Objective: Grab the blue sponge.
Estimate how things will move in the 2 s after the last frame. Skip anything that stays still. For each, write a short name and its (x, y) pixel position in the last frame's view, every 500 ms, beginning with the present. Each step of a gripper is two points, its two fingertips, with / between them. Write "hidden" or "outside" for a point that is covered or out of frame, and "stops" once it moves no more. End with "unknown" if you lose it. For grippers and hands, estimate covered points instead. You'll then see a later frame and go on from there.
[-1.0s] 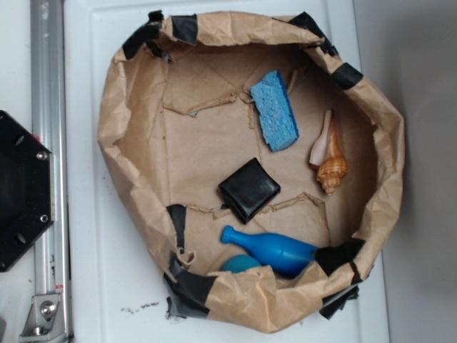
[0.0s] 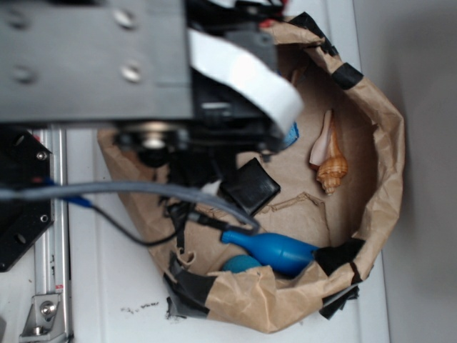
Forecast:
blue sponge: (274, 110) (280, 106) (285, 102) hidden hidden
black robot gripper: (204, 146)/(261, 114) (228, 134)/(278, 105) (252, 121)/(296, 95) (269, 119)/(306, 99) (275, 118)/(303, 101)

